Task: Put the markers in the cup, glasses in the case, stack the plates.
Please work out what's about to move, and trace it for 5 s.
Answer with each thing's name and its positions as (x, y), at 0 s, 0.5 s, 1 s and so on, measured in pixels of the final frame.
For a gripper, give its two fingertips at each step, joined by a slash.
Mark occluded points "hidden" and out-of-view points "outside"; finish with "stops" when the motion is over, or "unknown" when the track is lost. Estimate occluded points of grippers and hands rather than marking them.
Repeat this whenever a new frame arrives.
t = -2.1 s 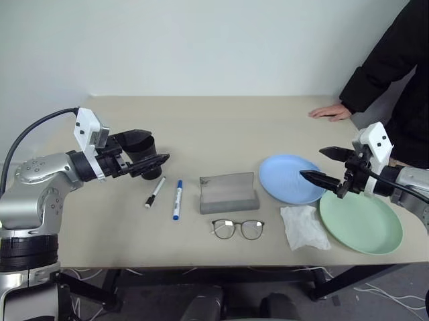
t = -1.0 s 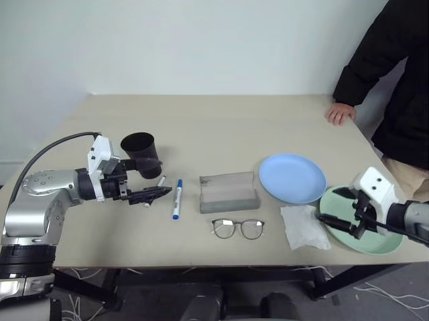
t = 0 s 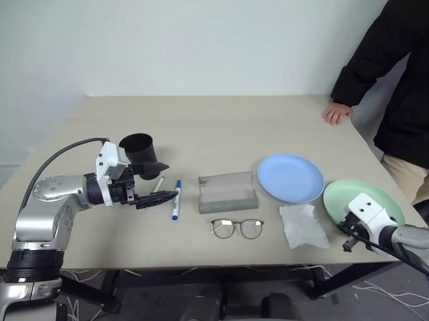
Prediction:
green plate: (364, 211) (344, 186) (316, 166) (292, 173) stops
left gripper: (169, 167)/(179, 193) (171, 164)/(182, 190) (173, 161)/(184, 187) (171, 159)/(183, 185) (170, 158)/(182, 184) (169, 158)/(181, 184) stops
right gripper: (341, 219)/(337, 226) (325, 199)/(322, 204) (303, 181)/(300, 186) (285, 190)/(282, 195) (288, 187)/(283, 197) (297, 175)/(287, 200) (310, 207)/(299, 232) (310, 216)/(298, 234) (308, 218)/(300, 229) (304, 214)/(302, 217) (304, 195)/(302, 202)

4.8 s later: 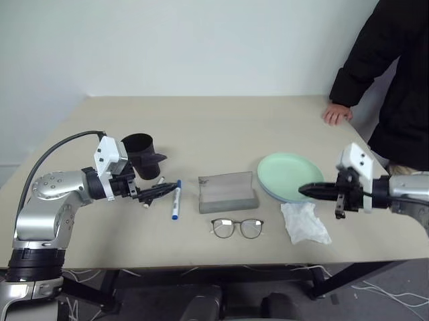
white tissue: (306, 223) (306, 223) (306, 223) (304, 226) (302, 230) (301, 191) (299, 166) (290, 172) (285, 175) stops
left gripper: (167, 157)/(179, 185) (167, 156)/(179, 184) (168, 156)/(180, 184) (168, 156)/(180, 184) (168, 156)/(180, 184) (168, 156)/(180, 183) (168, 155)/(181, 182) (178, 160)/(188, 187) (204, 175)/(210, 203) (235, 194)/(236, 221) (240, 207)/(239, 232)
right gripper: (300, 188)/(298, 191) (312, 205)/(307, 218) (310, 206)/(302, 217) (305, 208)/(299, 217) (299, 211)/(295, 216) (301, 174)/(299, 177) (298, 153)/(300, 158) (308, 148)/(301, 158) (323, 144)/(310, 166) (316, 153)/(304, 180) (314, 158)/(301, 185)

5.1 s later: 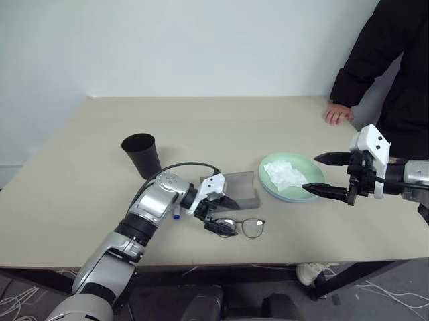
eyeglasses: (238, 229) (238, 229) (238, 229) (238, 229) (236, 211) (231, 187) (231, 191) (231, 200) (230, 208) stops
grey glasses case: (229, 193) (229, 193) (229, 193) (229, 193) (229, 193) (229, 193) (229, 193) (229, 198) (229, 204) stops
left gripper: (240, 209)/(238, 234) (243, 215)/(240, 234) (243, 219)/(241, 231) (243, 222)/(242, 231) (240, 205)/(239, 209) (235, 181)/(235, 185) (235, 187)/(235, 190) (236, 192)/(235, 199) (235, 195)/(234, 206) (231, 178)/(229, 183) (229, 178)/(227, 180)
right gripper: (314, 159)/(301, 186) (314, 159)/(302, 186) (314, 159)/(301, 185) (314, 157)/(300, 184) (312, 158)/(298, 184) (310, 157)/(296, 183) (309, 156)/(296, 183) (308, 157)/(294, 183) (307, 157)/(293, 184) stops

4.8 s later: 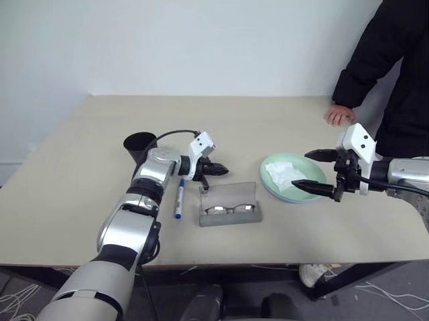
grey glasses case: (229, 205) (229, 210) (229, 214) stops
left gripper: (229, 170)/(227, 172) (229, 190)/(228, 193) (225, 205)/(224, 207) (205, 194)/(209, 199) (184, 184)/(194, 191) (162, 177)/(177, 184) (153, 182)/(170, 186) (153, 184)/(170, 189) (152, 186)/(167, 189) (154, 187)/(163, 189) (161, 190)/(166, 193)
right gripper: (304, 155)/(291, 182) (304, 155)/(290, 183) (302, 156)/(289, 183) (299, 157)/(286, 184) (295, 158)/(284, 185) (293, 159)/(282, 185) stops

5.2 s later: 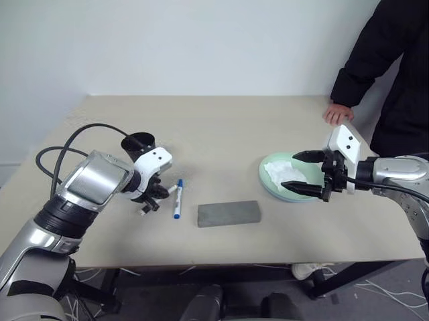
black-capped marker: (159, 200) (155, 117) (135, 112) (143, 123) (147, 154) hidden (151, 157) stops
blue-capped marker: (178, 199) (178, 199) (178, 199) (178, 199) (178, 199) (178, 199) (178, 199) (178, 199) (179, 199) (182, 199) (174, 114)
left gripper: (164, 192)/(168, 195) (154, 113)/(161, 115) (131, 107)/(139, 108) (139, 118)/(145, 119) (135, 119)/(155, 125) (174, 126)/(194, 138) (175, 167)/(194, 171) (175, 184)/(192, 186) (177, 190)/(191, 192) (182, 191)/(188, 193) (171, 102)/(179, 104)

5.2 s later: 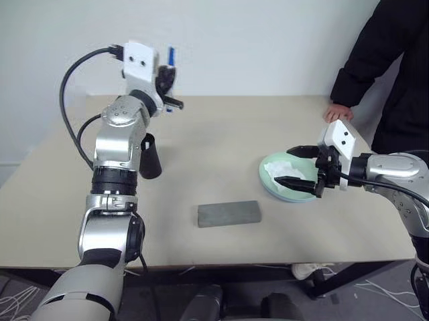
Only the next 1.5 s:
blue-capped marker: (170, 80) (144, 105) (146, 134) hidden
left gripper: (166, 67)/(175, 69) (139, 94)/(147, 95) (140, 116)/(152, 117) (137, 120)/(161, 125)

